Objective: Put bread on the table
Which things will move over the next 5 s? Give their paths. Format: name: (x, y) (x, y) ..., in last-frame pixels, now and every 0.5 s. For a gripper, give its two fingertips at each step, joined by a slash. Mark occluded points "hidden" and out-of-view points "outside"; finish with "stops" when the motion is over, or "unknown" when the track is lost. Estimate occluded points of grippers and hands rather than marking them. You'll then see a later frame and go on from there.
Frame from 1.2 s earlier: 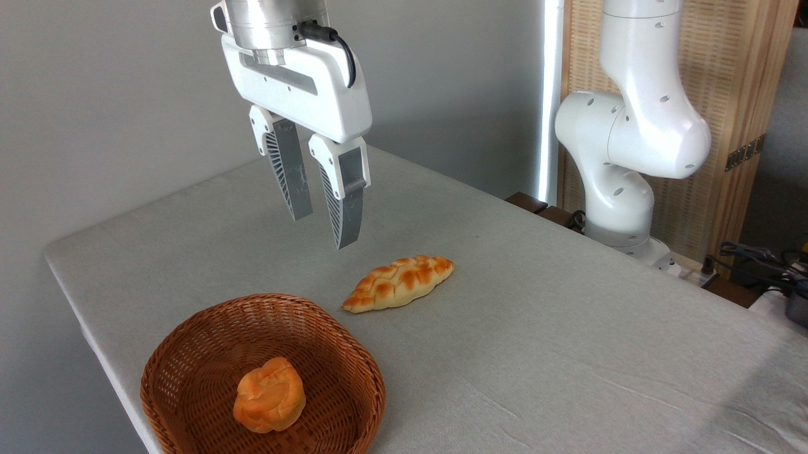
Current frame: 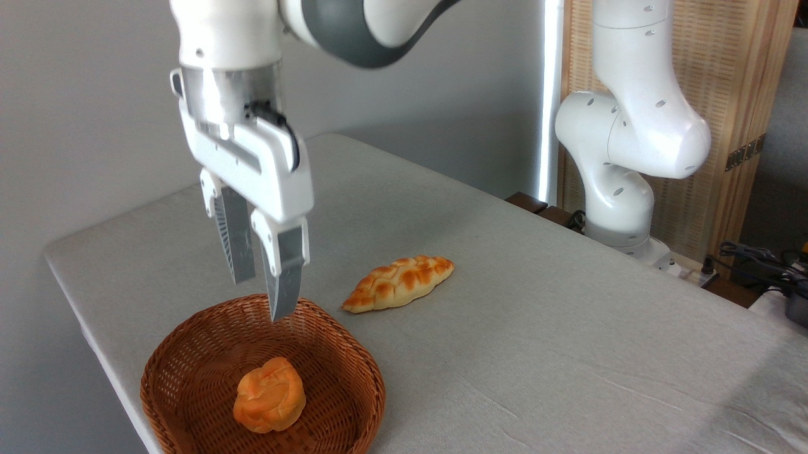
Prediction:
round orange bread roll: (269, 395) (269, 395) (267, 394) (275, 383) (319, 334) (364, 286) (430, 291) (448, 301) (462, 323) (466, 329) (466, 329)
robot gripper: (244, 280)/(283, 317) (245, 351)/(275, 389) (257, 379)/(274, 415) (266, 378)/(279, 408) (308, 327)/(323, 351) (350, 275)/(367, 294) (416, 283)/(433, 301) (435, 294)/(451, 314) (427, 294)/(447, 324) (359, 265)/(391, 288) (303, 224)/(353, 247)

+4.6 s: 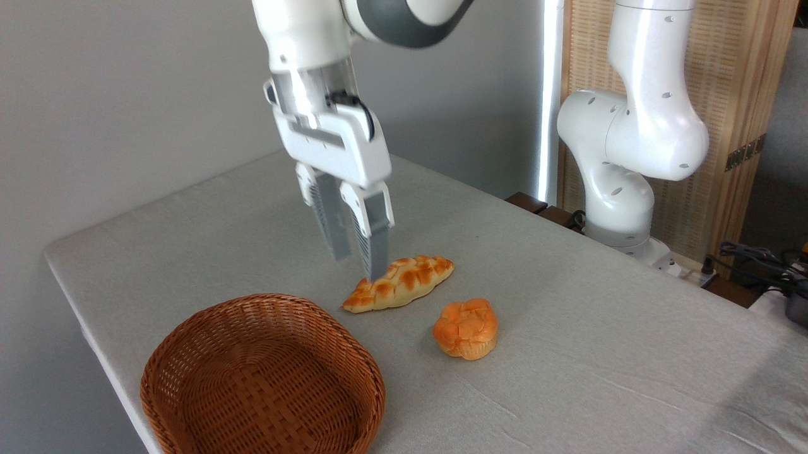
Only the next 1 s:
robot gripper: (342, 259)/(377, 279) (293, 216)/(347, 240) (291, 222)/(344, 248)

